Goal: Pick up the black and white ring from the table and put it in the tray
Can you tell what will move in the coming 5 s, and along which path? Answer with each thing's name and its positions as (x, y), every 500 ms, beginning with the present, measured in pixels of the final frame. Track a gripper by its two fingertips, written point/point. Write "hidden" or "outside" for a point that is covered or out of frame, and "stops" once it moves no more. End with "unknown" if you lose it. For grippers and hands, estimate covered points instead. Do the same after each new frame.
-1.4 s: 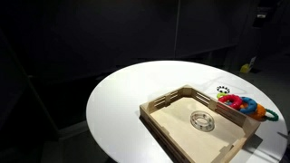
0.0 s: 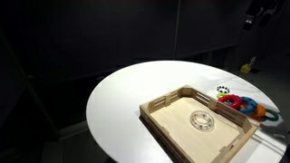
black and white ring: (223, 90) (223, 90) (223, 90) (223, 90) (223, 90) (223, 90) (223, 90) (223, 90) (223, 90) (221, 85) (220, 78)
gripper: (261, 29)/(247, 31) (258, 49)/(242, 51) (251, 66)/(234, 68) (245, 74)/(229, 77) (238, 78)/(222, 81) (233, 83)/(217, 86) (230, 85)/(215, 88) (230, 86)/(215, 89) (227, 88)/(217, 90) (225, 84)/(214, 86) (223, 76)/(212, 78)

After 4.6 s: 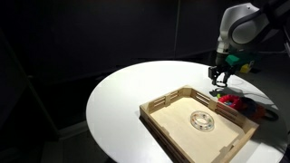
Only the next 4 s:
black and white ring: (221, 84) (219, 77) (214, 78) (209, 84) (213, 102) (214, 117) stops
gripper: (224, 82)/(214, 85) (222, 74)/(211, 77) (216, 73)/(206, 76) (210, 80)/(201, 85) (213, 96)/(204, 103) (217, 99)/(205, 110) (228, 83)/(215, 92) (249, 58)/(233, 64) (265, 40)/(247, 44)

